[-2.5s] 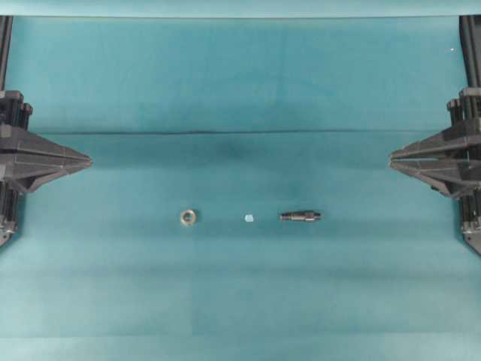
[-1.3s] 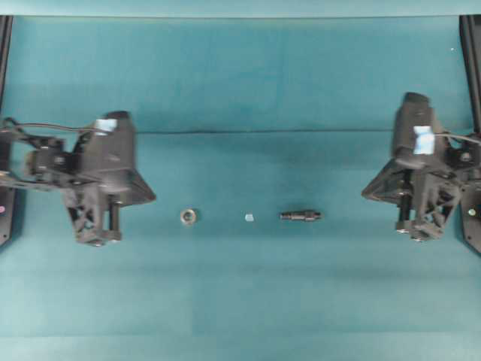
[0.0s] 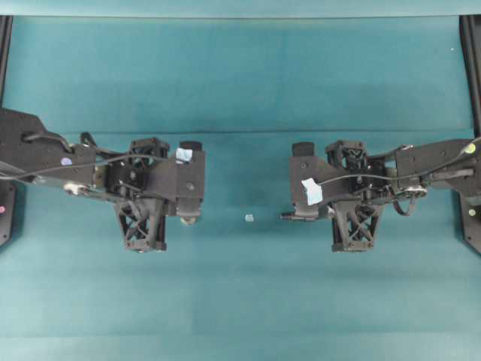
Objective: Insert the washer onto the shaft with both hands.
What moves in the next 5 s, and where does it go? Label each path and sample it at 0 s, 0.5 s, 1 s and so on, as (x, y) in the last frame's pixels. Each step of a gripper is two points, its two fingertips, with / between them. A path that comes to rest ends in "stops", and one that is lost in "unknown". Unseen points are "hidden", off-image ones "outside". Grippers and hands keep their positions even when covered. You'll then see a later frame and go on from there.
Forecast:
robot's left gripper: (190, 208)/(190, 209) (188, 189)/(188, 235) (192, 194)/(190, 241) (195, 198)/(193, 243) (198, 199)/(196, 244) (196, 198)/(194, 242) (196, 193)/(195, 237) (196, 190)/(195, 234) stops
robot's right gripper: (314, 210)/(314, 208) (318, 235)/(314, 190) (310, 236)/(306, 191) (308, 236)/(305, 193) (307, 235)/(305, 192) (310, 235)/(308, 193) stops

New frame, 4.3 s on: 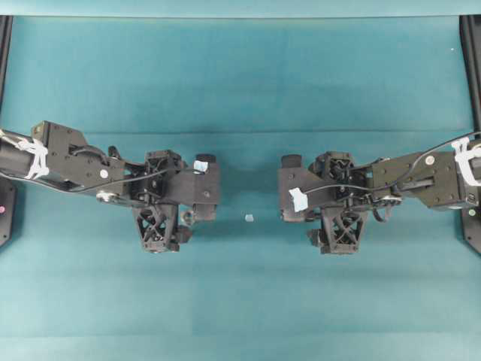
metal washer: (188, 217) (188, 217) (188, 217) (189, 216) (189, 216) (188, 215) (191, 216) (197, 216) (208, 213) (220, 210) (229, 209)
dark metal shaft: (300, 216) (300, 216) (299, 216) (298, 216) (296, 216) (297, 216) (295, 213) (291, 211) (288, 212) (285, 213) (283, 214)
robot's left gripper: (195, 191)/(194, 234) (195, 191)/(194, 234) (195, 201)/(194, 230) (195, 207)/(195, 224) (195, 207)/(195, 224) (195, 207)/(195, 224) (193, 205)/(193, 222) (203, 206)/(202, 224) (223, 199)/(223, 217) (227, 198)/(227, 217) (233, 197)/(234, 216)
robot's right gripper: (309, 235)/(306, 194) (309, 234)/(307, 195) (310, 228)/(308, 201) (306, 218)/(305, 214) (307, 218)/(307, 214) (306, 218)/(306, 214) (302, 216)/(302, 211) (299, 213)/(299, 208) (295, 218)/(295, 213) (289, 217)/(289, 212) (290, 217)/(289, 212)

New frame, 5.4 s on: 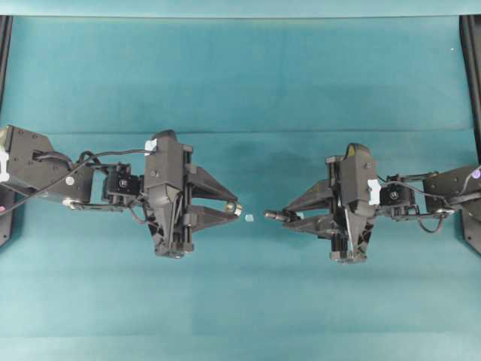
metal washer: (234, 208) (243, 209) (250, 214) (254, 216) (258, 217) (261, 219) stops
dark metal shaft: (283, 216) (277, 218) (274, 219) (272, 219) (269, 219) (265, 220) stops
robot's left gripper: (237, 197)/(237, 216) (247, 197)/(248, 216) (253, 204)/(254, 223) (259, 205)/(259, 223) (261, 205)/(262, 224) (264, 208)/(264, 226) (268, 209)/(269, 227) (264, 208)/(265, 227) (266, 188)/(270, 233) (237, 188)/(239, 234) (202, 188)/(202, 234)
robot's right gripper: (288, 220)/(288, 215) (282, 223)/(282, 218) (279, 223)/(279, 218) (278, 224)/(278, 219) (276, 223)/(276, 218) (271, 224)/(271, 218) stops

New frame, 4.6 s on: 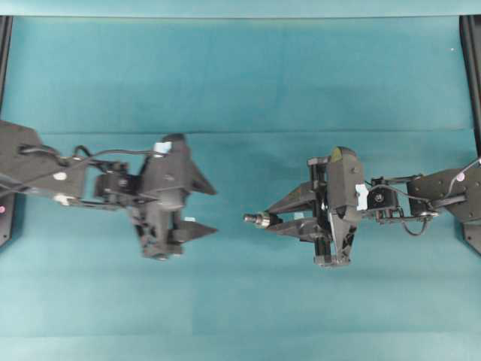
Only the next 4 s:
robot's left gripper: (220, 189)/(222, 234) (197, 188)/(197, 234) (189, 188)/(189, 234) stops

